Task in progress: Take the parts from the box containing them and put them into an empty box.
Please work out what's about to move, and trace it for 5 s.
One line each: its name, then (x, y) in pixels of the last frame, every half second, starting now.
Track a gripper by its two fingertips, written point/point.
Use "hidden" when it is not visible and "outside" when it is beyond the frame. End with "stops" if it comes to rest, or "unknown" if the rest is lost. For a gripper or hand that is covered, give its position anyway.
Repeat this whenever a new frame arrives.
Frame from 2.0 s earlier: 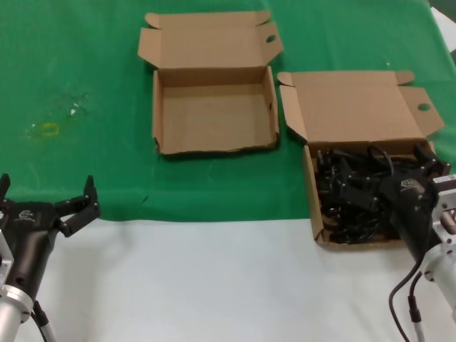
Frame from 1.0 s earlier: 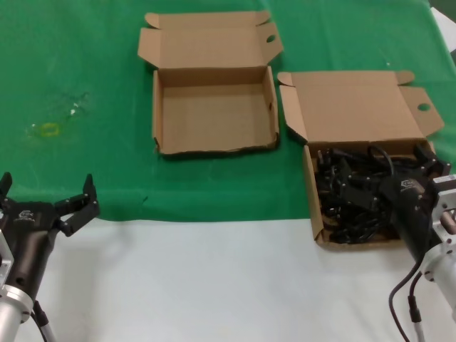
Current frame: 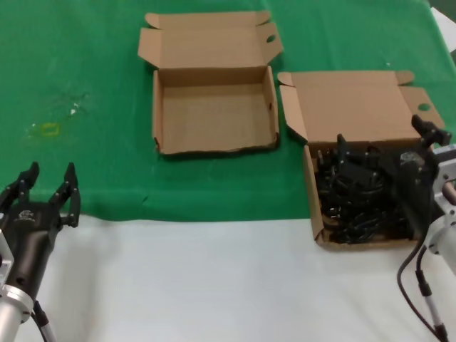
black coiled power cable: (372, 185) (372, 185) (372, 185) (372, 185) (372, 185) (372, 185) (372, 185) (373, 186) (375, 185) (378, 143) (328, 115)
robot's left gripper: (29, 172)/(67, 171) (41, 170)/(57, 169) (46, 169)/(52, 169) stops
robot's right gripper: (342, 140)/(413, 121) (316, 151)/(372, 102) (331, 189)/(353, 120) (360, 210)/(350, 140) (376, 216)/(361, 150) (371, 215)/(358, 154) (364, 208)/(356, 165) (359, 201)/(355, 179) (362, 190)/(360, 179) (357, 147)/(356, 137) (306, 115)/(306, 105)

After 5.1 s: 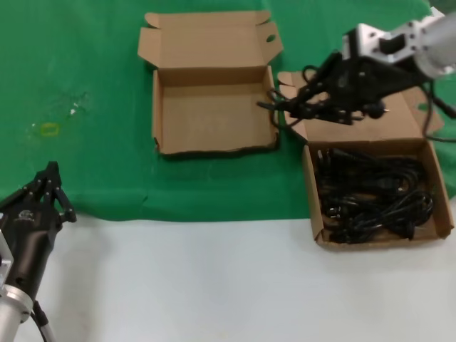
black coiled power cable: (318, 109) (264, 96) (246, 95) (228, 94) (219, 95) (218, 94) (217, 102) (217, 113) (216, 124) stops
robot's left gripper: (46, 169)/(52, 169) (46, 169)/(52, 169) (46, 169)/(52, 169) (46, 169)/(52, 169) (46, 169)/(52, 169) (46, 169)/(52, 169) (46, 169)/(52, 169) (46, 169)/(52, 169) (45, 169)/(53, 169) (37, 170)/(60, 170) (22, 174)/(73, 173)
robot's right gripper: (294, 112)/(293, 103) (244, 100)/(243, 91) (214, 101)/(213, 91) (203, 99)/(202, 89) (197, 103)/(197, 94) (198, 100)/(198, 89) (197, 101)/(198, 76) (199, 110)/(200, 63) (202, 118)/(203, 55) (188, 139)/(195, 73) (164, 169)/(188, 108)

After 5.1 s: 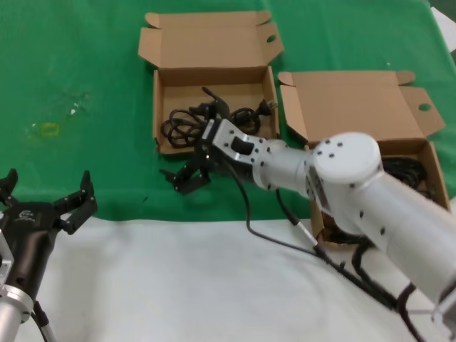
robot's left gripper: (20, 175)/(74, 173) (6, 180)/(84, 178) stops
robot's right gripper: (163, 171)/(190, 112) (180, 174)/(224, 126) (233, 169)/(288, 137) (312, 166)/(377, 148) (338, 166)/(407, 151) stops

